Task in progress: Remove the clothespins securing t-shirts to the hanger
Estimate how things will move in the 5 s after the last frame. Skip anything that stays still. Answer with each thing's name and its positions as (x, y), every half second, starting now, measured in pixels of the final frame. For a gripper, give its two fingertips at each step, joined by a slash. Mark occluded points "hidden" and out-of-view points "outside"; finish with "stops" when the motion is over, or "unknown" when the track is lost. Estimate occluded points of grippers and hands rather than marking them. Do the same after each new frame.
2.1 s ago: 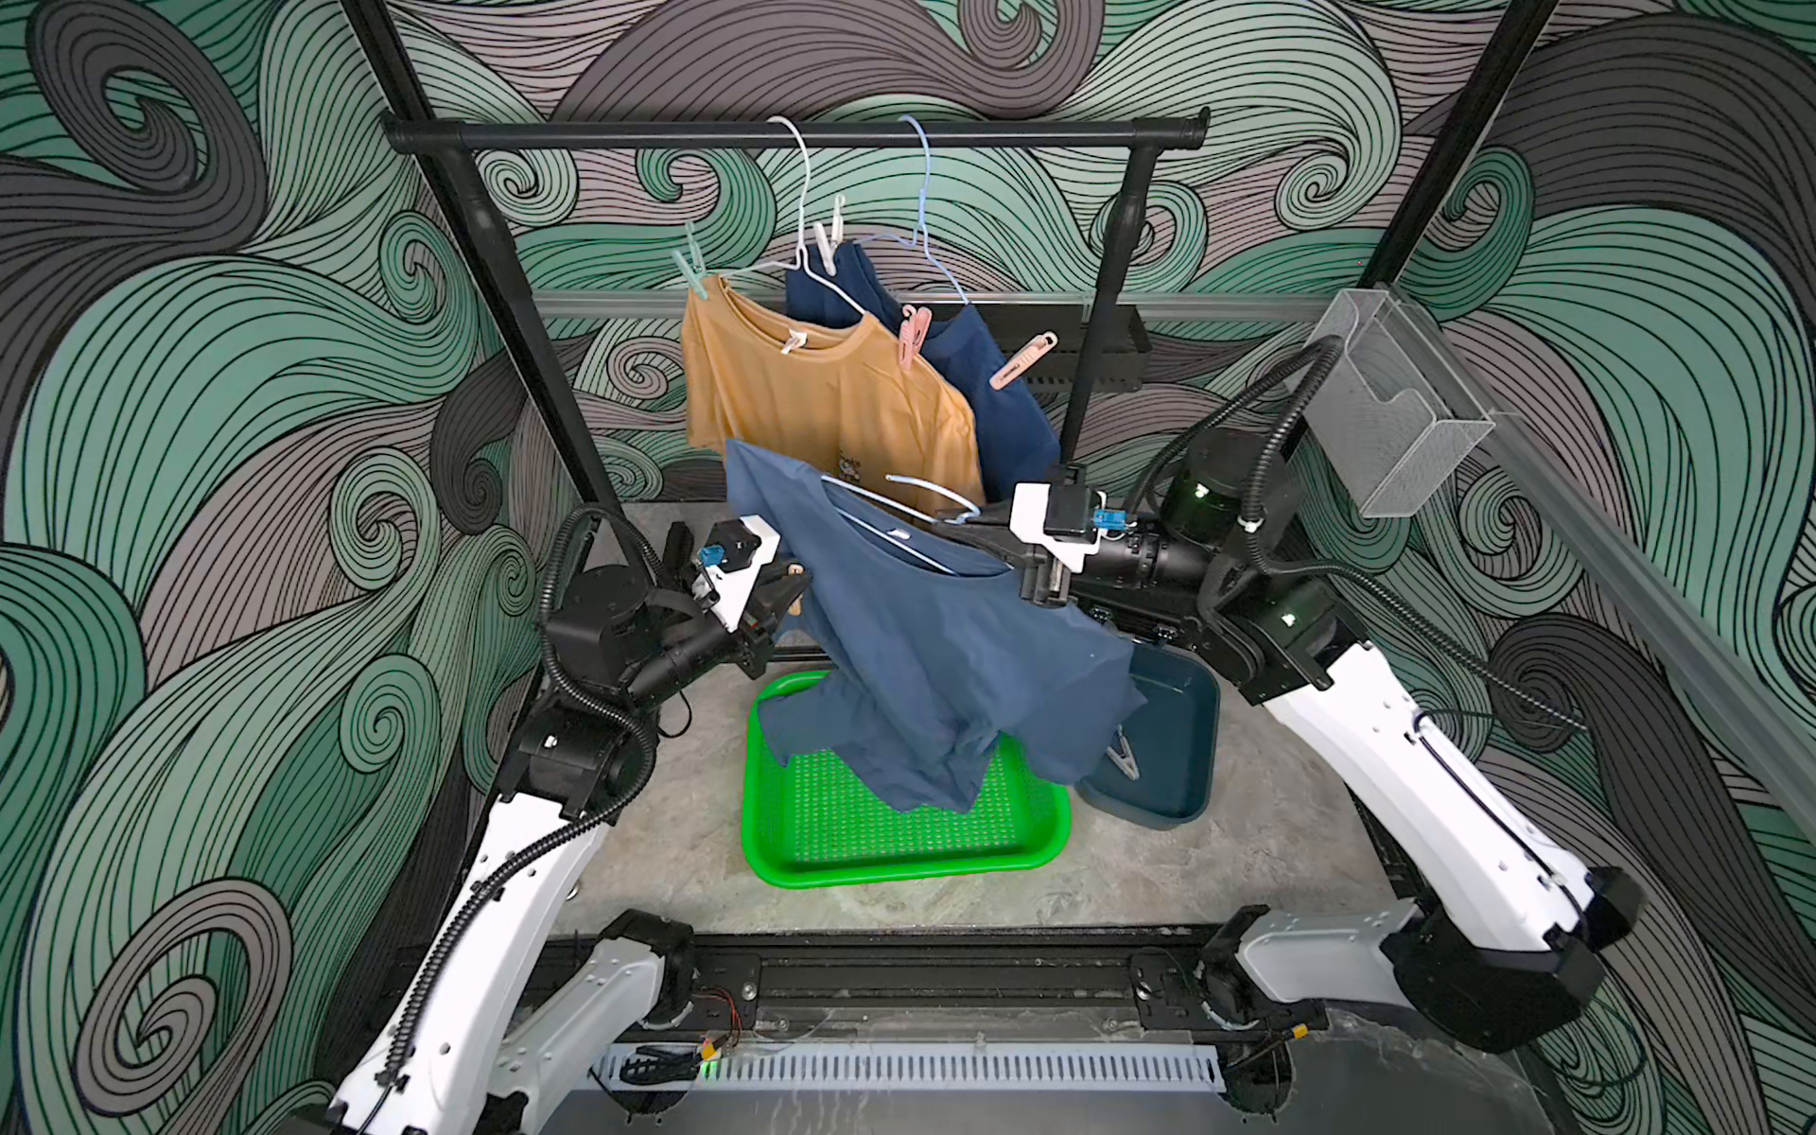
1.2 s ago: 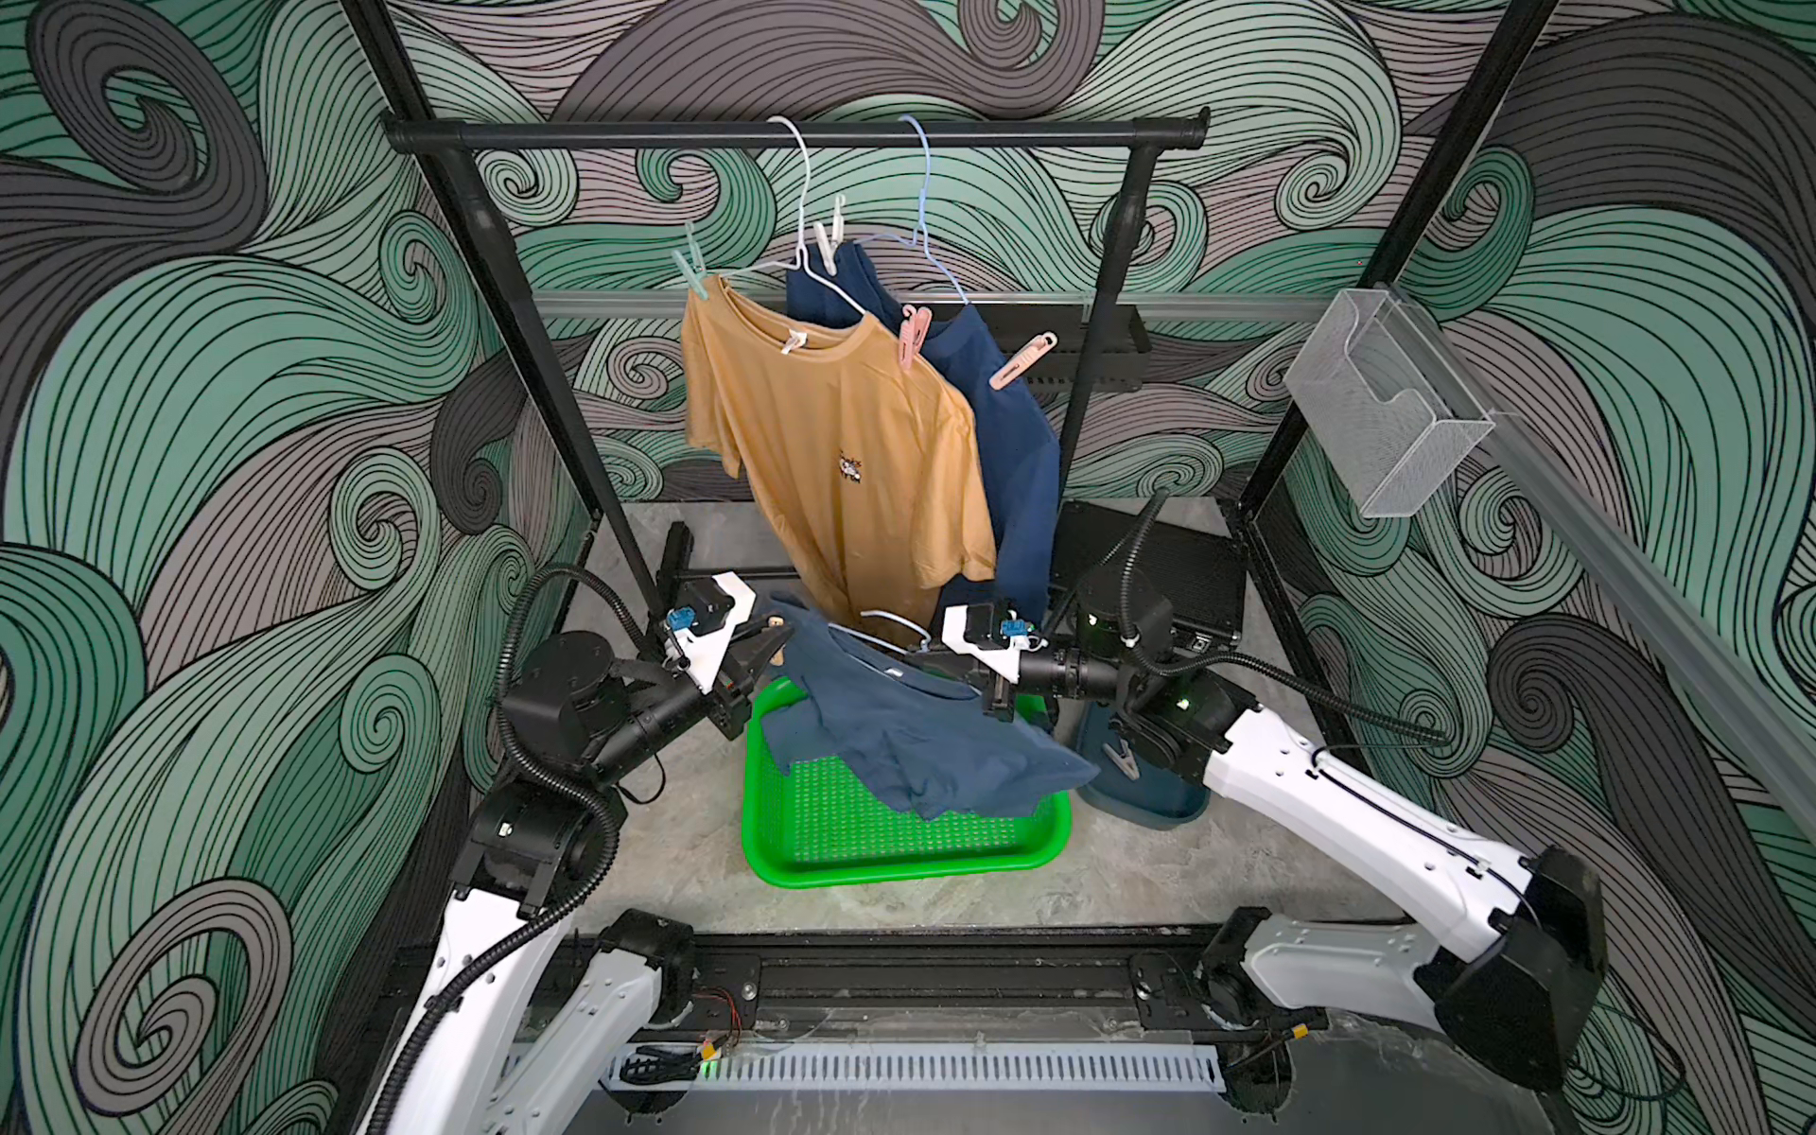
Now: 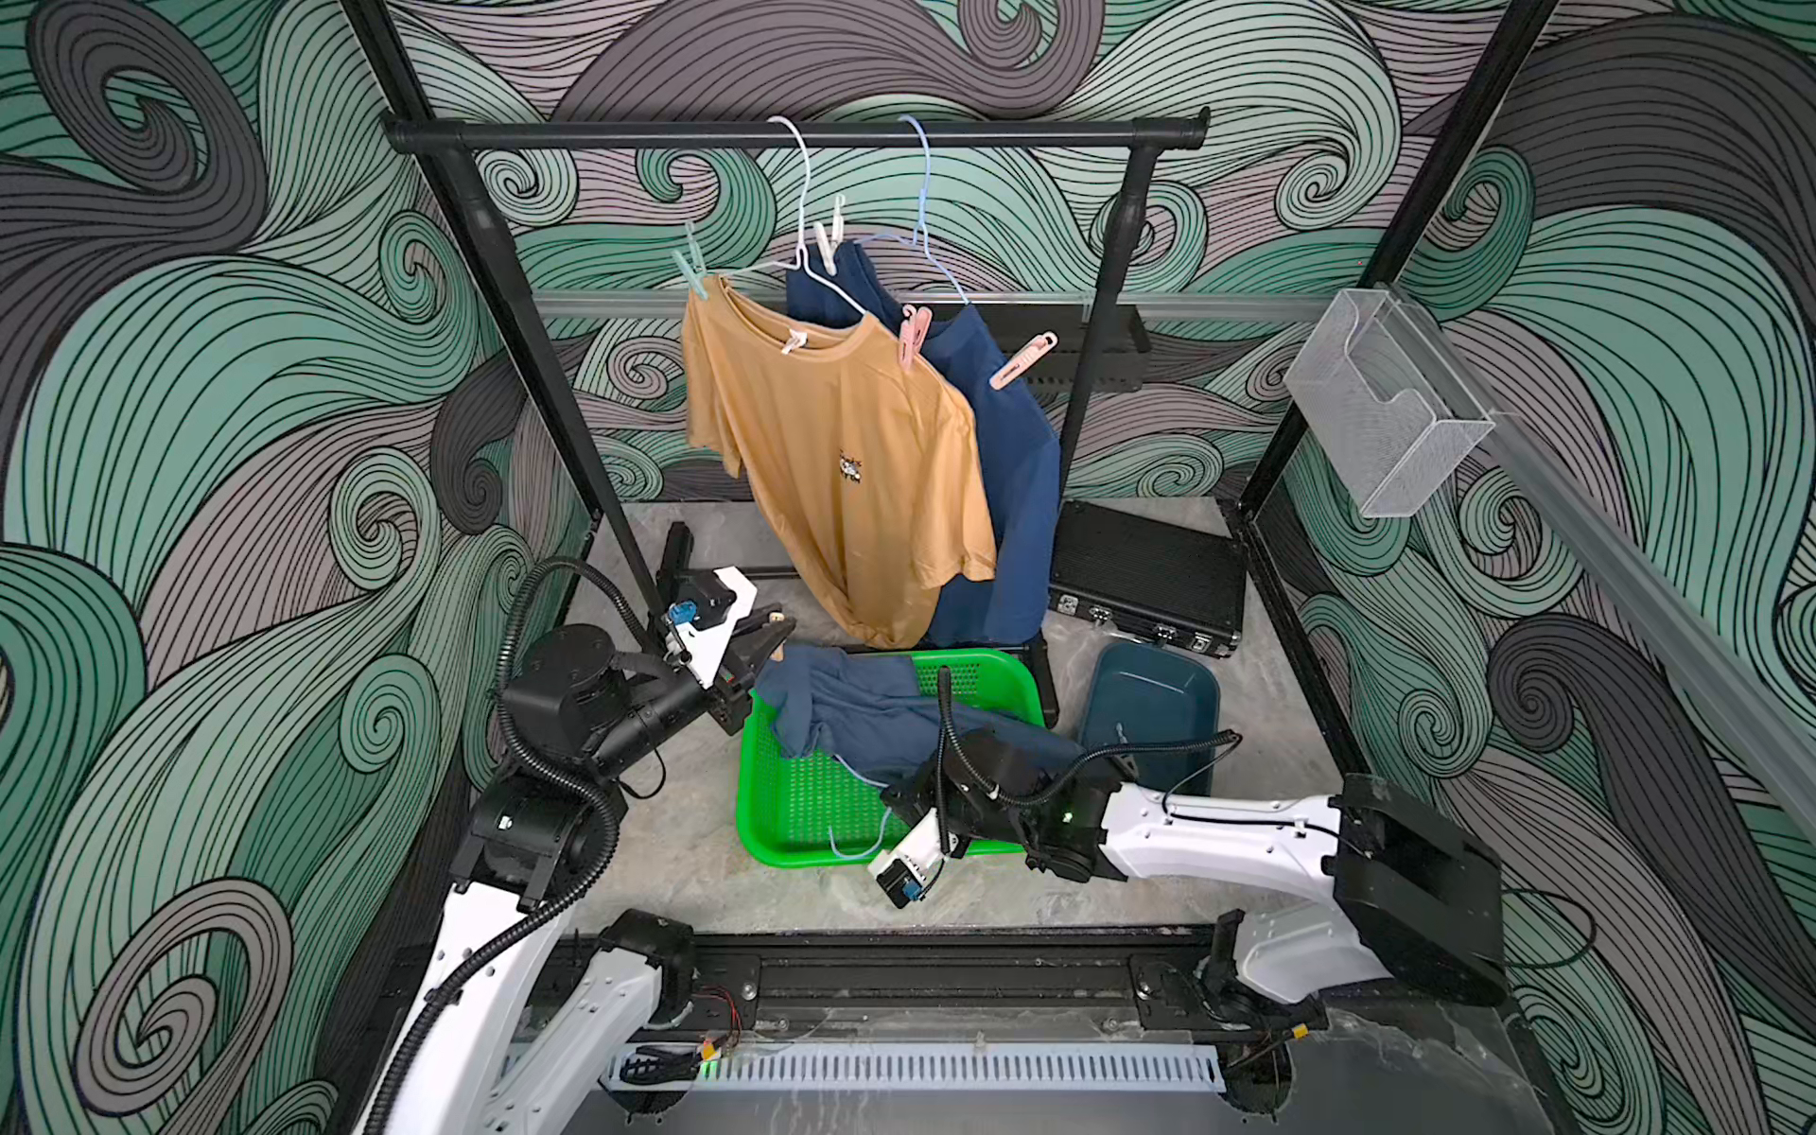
tan clothespin: (775, 616) (775, 616) (812, 638) (911, 686) (1047, 703) (1118, 698) hidden hidden (1144, 735) stops
robot's left gripper: (782, 610)/(791, 619) (784, 611)/(793, 620) (810, 617)/(817, 626) (924, 663)/(929, 672) (1069, 678)/(1073, 687) (1138, 682)/(1143, 690) (1158, 704)/(1164, 711) (1141, 717)/(1158, 740) (1139, 698)/(1164, 732) (1066, 643)/(1100, 688) (894, 665)/(932, 711)
robot's right gripper: (886, 798)/(885, 796) (898, 809)/(881, 788) (939, 817)/(915, 777) (1022, 711)/(1052, 655) (1155, 581)/(1240, 550) (1212, 562)/(1318, 549) (1223, 560)/(1330, 552) (1221, 560)/(1328, 551) (1220, 559)/(1326, 551) (1229, 554)/(1332, 560) (1135, 652)/(1222, 639)

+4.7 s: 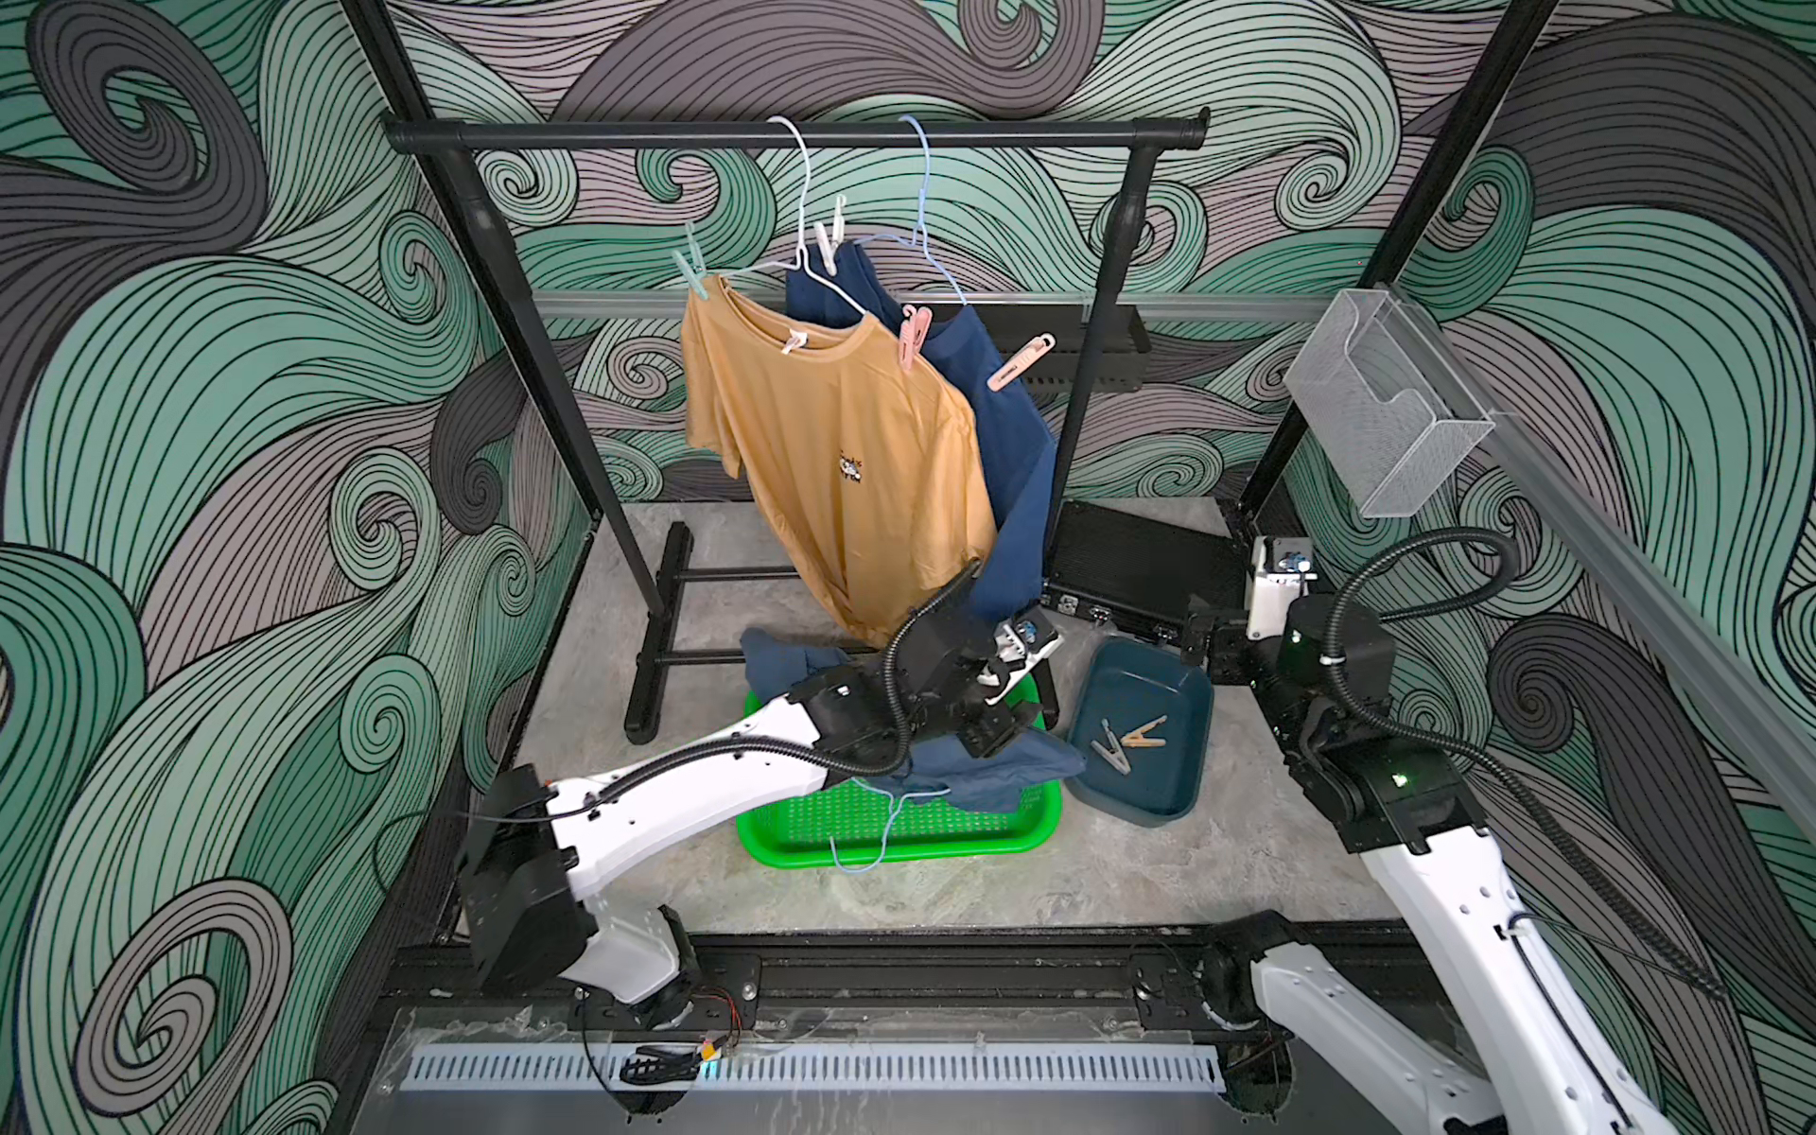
light blue wire hanger: (899, 772) (899, 772) (899, 772) (899, 772) (899, 772) (899, 770) (899, 769) (894, 744) (887, 710) (882, 685) (879, 678)
robot's left gripper: (999, 659)/(1035, 705) (864, 690)/(900, 736) (837, 758)/(864, 792) (838, 765)/(858, 804) (848, 789)/(860, 820) (859, 781)/(867, 806) (878, 788)/(881, 803) (878, 786)/(878, 790) (867, 740)/(867, 744) (856, 700)/(856, 704) (856, 683)/(856, 688)
robot's right gripper: (1191, 599)/(1287, 600) (1133, 668)/(1219, 655) (1129, 678)/(1215, 671) (1133, 679)/(1219, 669) (1132, 680)/(1219, 668) (1133, 680)/(1219, 667) (1134, 680)/(1219, 667) (1135, 681)/(1222, 667) (1094, 713)/(1166, 689) (1051, 723)/(1098, 685) (1033, 713)/(1070, 684)

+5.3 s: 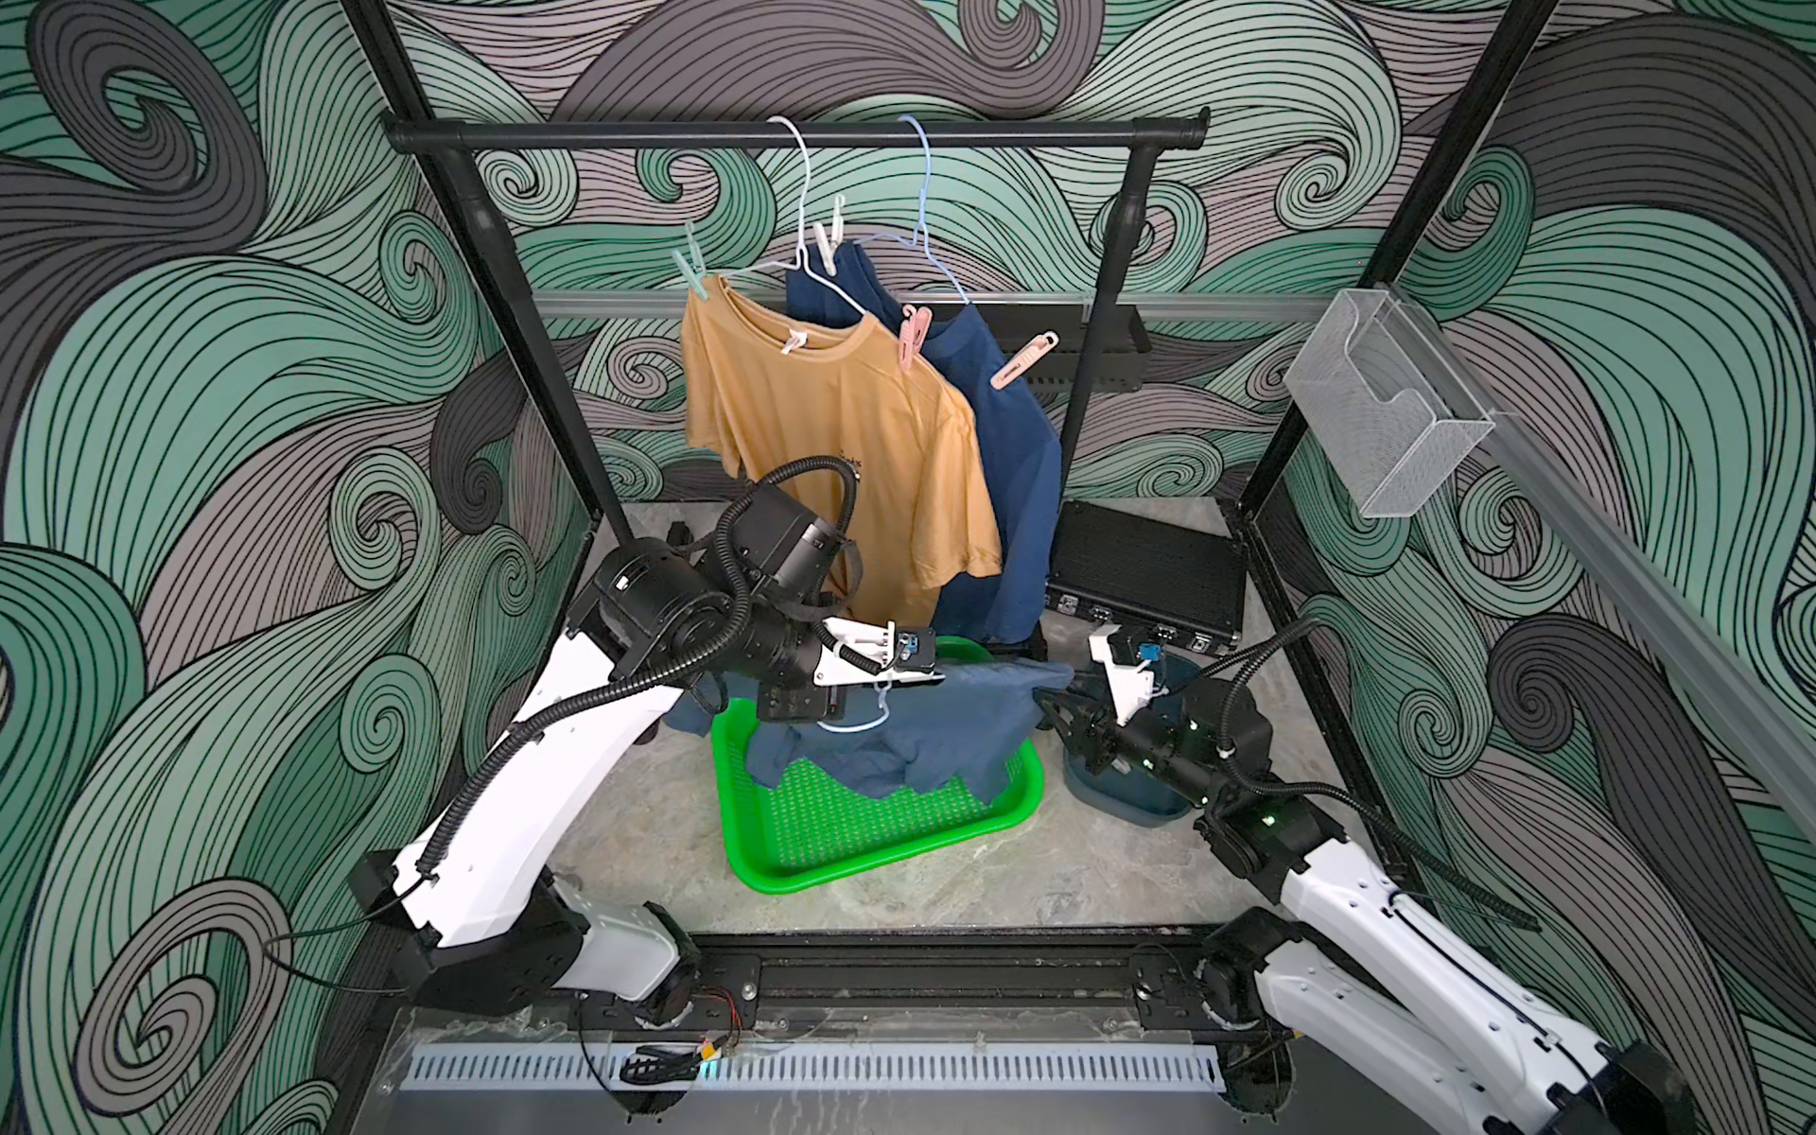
slate blue t-shirt: (874, 724) (877, 715) (897, 695) (919, 692) (917, 686) (919, 680) (921, 676) (903, 673) (890, 666) (875, 680) (870, 700)
light blue wire hanger: (877, 672) (874, 664) (871, 647) (868, 641) (866, 655) (870, 655) (879, 643) (897, 598) (893, 521) (909, 510) (911, 511)
robot's left gripper: (857, 679)/(856, 684) (850, 666)/(849, 671) (836, 644)/(836, 649) (833, 639)/(833, 644) (840, 659)/(840, 665) (838, 659)/(838, 664) (834, 651)/(835, 656) (872, 632)/(873, 637) (855, 546)/(857, 551) (879, 545)/(881, 549) (888, 552)/(891, 556)
robot's right gripper: (1033, 692)/(1054, 676) (1063, 677)/(1064, 676) (1120, 664)/(1122, 664) (1158, 663)/(1160, 663) (1153, 619)/(1154, 619) (1146, 587)/(1147, 587) (1149, 582)/(1150, 582) (1099, 544)/(1100, 544) (1059, 594)/(1061, 593) (1017, 615)/(1019, 615) (962, 653)/(963, 653)

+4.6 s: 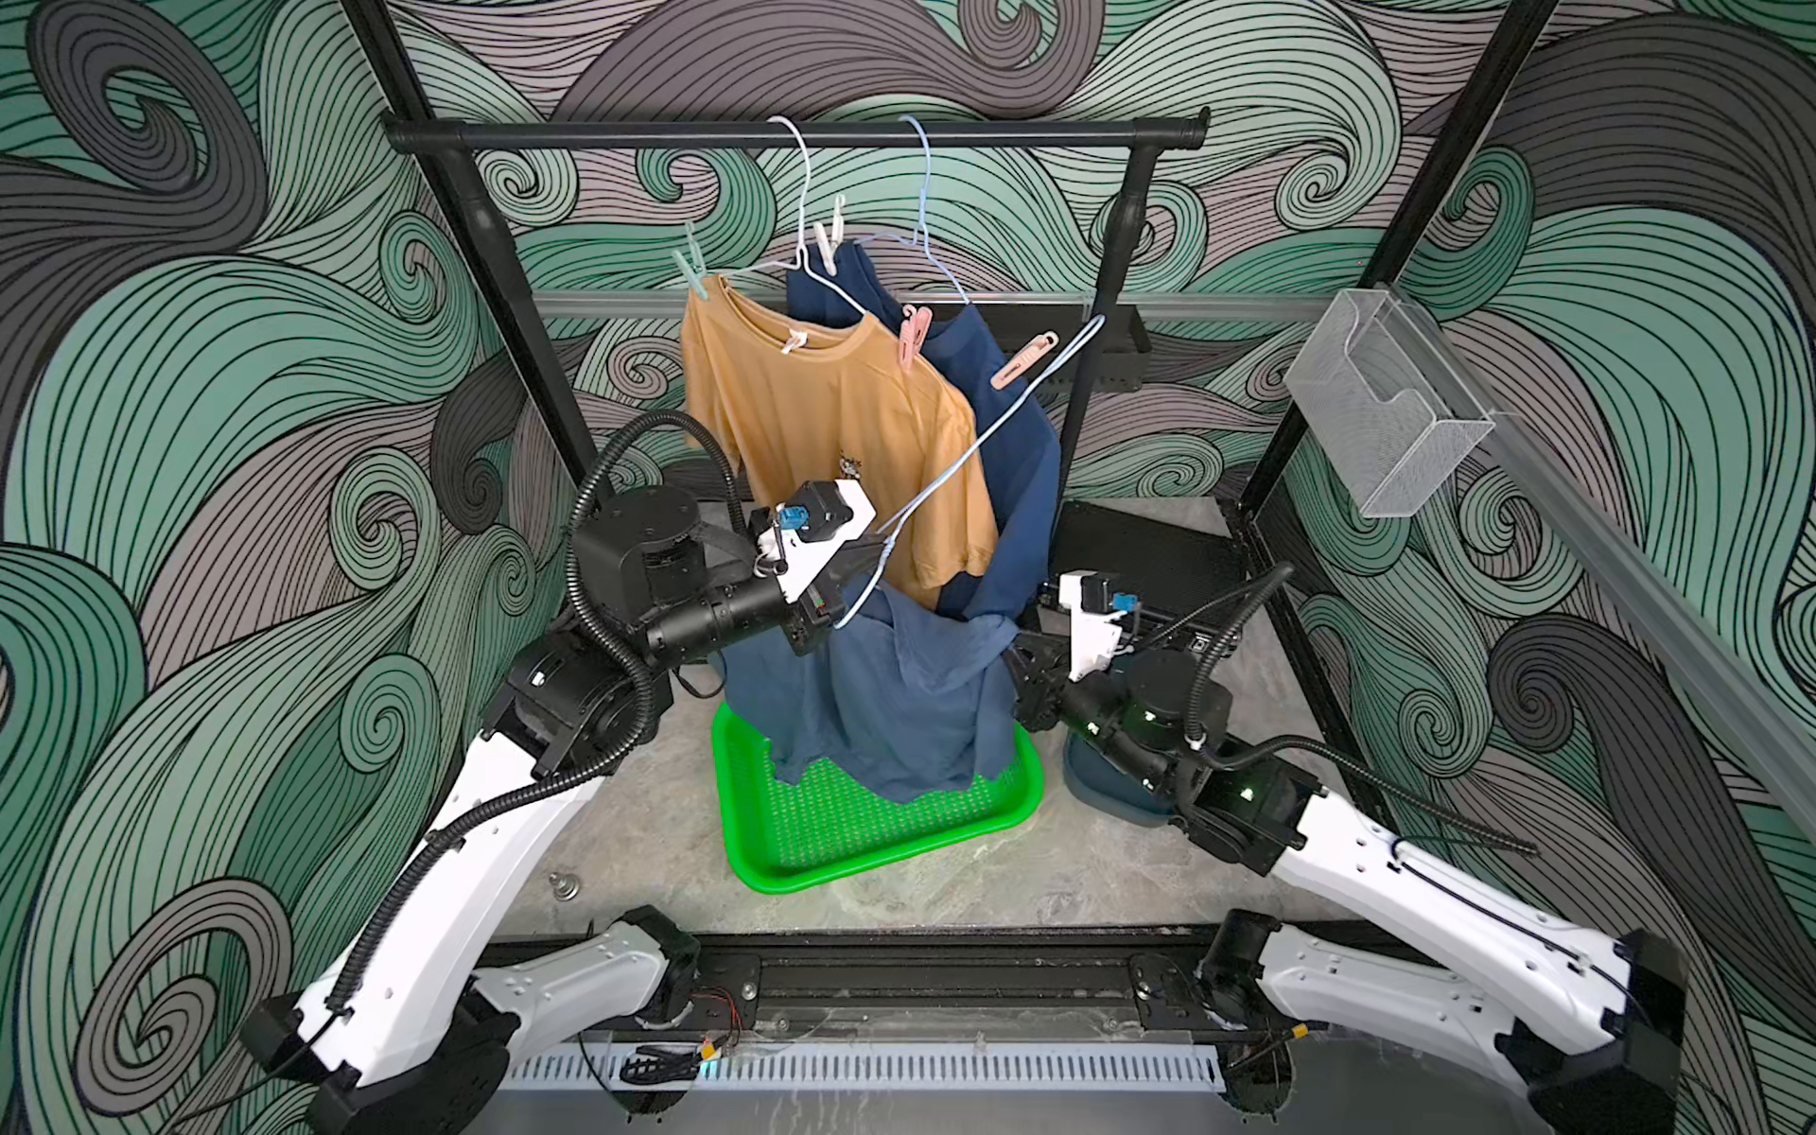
slate blue t-shirt: (871, 684) (869, 704) (900, 723) (903, 730) (882, 746) stops
light blue wire hanger: (914, 511) (910, 511) (914, 501) (915, 501) (908, 513) (908, 545) (908, 639) (908, 694) (902, 725) stops
robot's left gripper: (883, 542)/(886, 547) (893, 545)/(896, 549) (882, 543)/(884, 548) (877, 548)/(880, 552) (867, 563)/(870, 567) (868, 586)/(871, 590) (868, 674)/(869, 679) (862, 734)/(862, 739) stops
robot's right gripper: (996, 632)/(997, 632) (959, 656)/(960, 656) (1081, 644)/(1083, 644) (1020, 645)/(1021, 644) (894, 689)/(895, 688) (947, 720)/(1003, 686) (1092, 723)/(1163, 656) (1067, 745)/(1100, 662) (1020, 749)/(1027, 688) (1012, 732)/(1013, 691) (1015, 715)/(1014, 692)

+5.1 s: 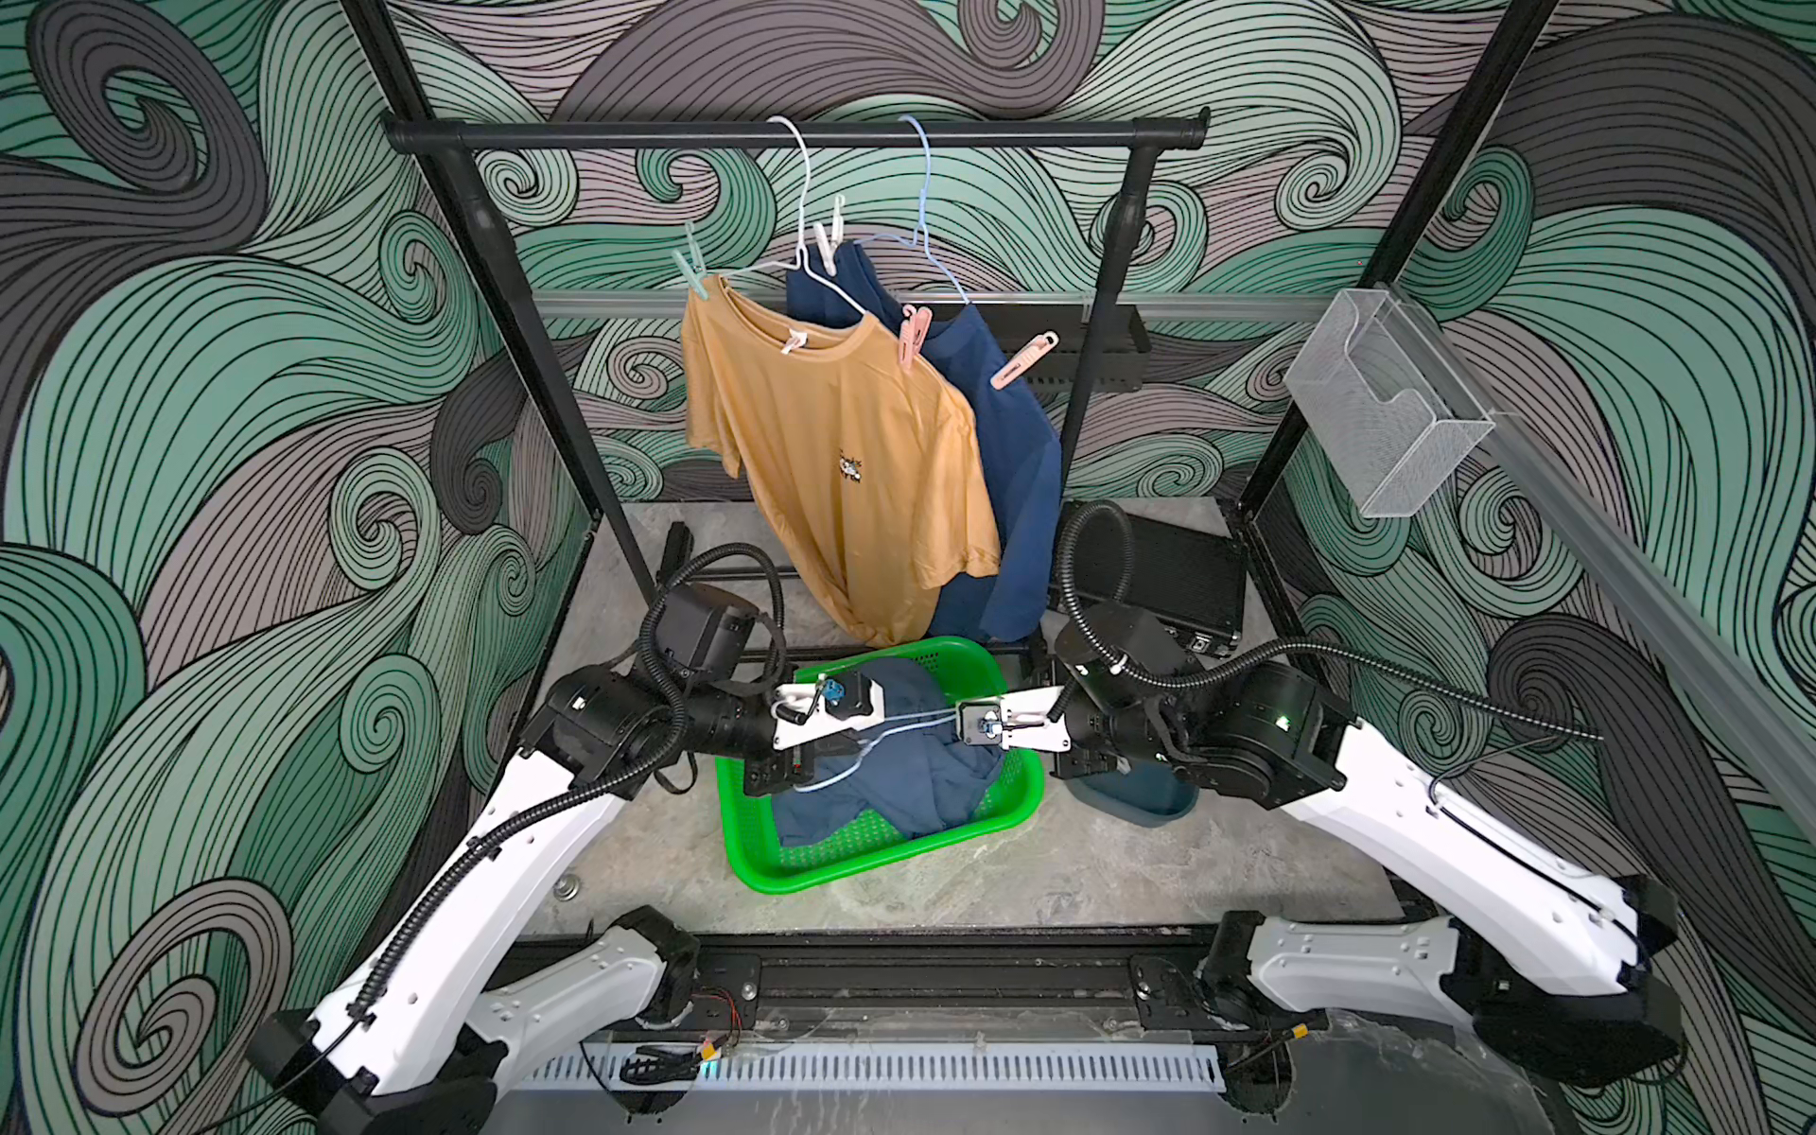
light blue wire hanger: (897, 732) (897, 738) (891, 789) (919, 734) (957, 658) (1031, 512) (1149, 333) (1185, 308) (1103, 289) (1068, 266) (1070, 279)
robot's left gripper: (856, 742)/(856, 747) (857, 741)/(857, 746) (850, 707)/(856, 776) (811, 648)/(831, 712) (750, 569)/(796, 624) (702, 572)/(762, 620) (719, 582)/(777, 631) (741, 587)/(797, 637) (758, 598)/(812, 648) stops
robot's right gripper: (1016, 713)/(1015, 694) (1019, 705)/(1019, 703) (1024, 706)/(1024, 704) (1061, 697)/(1061, 695) (1119, 674)/(1120, 672) (1172, 599)/(1173, 598) (1266, 473)/(1269, 472) (1282, 457)/(1284, 456) (1182, 409)/(1185, 408) (1139, 372)/(1141, 372) (1106, 407)/(1135, 403)

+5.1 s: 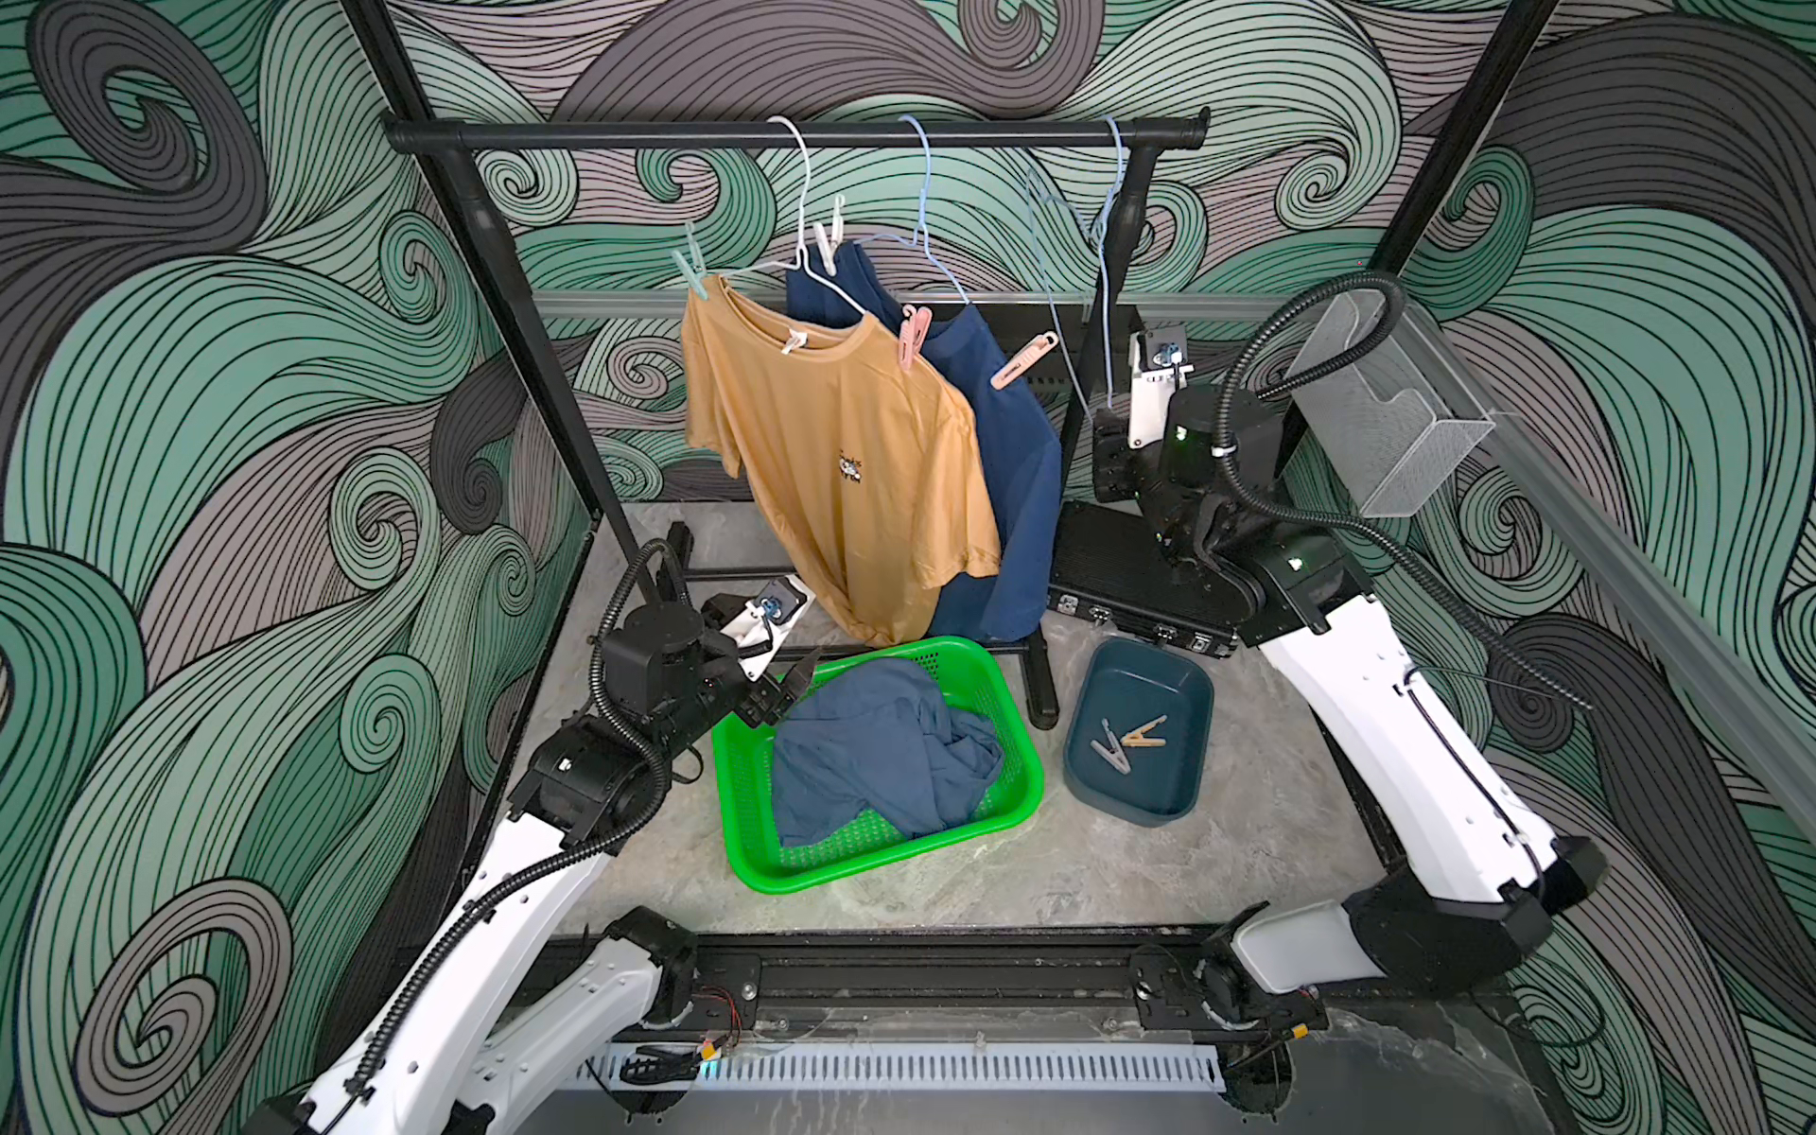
robot's left gripper: (764, 602)/(817, 651) (765, 603)/(818, 652) (778, 605)/(830, 653) (780, 602)/(834, 647) (783, 595)/(838, 638) (778, 577)/(836, 617) stops
robot's right gripper: (1102, 414)/(1154, 406) (1117, 446)/(1220, 426) (1104, 485)/(1200, 446) (992, 481)/(1048, 433) (897, 481)/(937, 434) (894, 410)/(939, 367) (885, 405)/(921, 373) (889, 402)/(933, 363) (908, 382)/(961, 337) (885, 403)/(915, 378) (905, 383)/(910, 379)

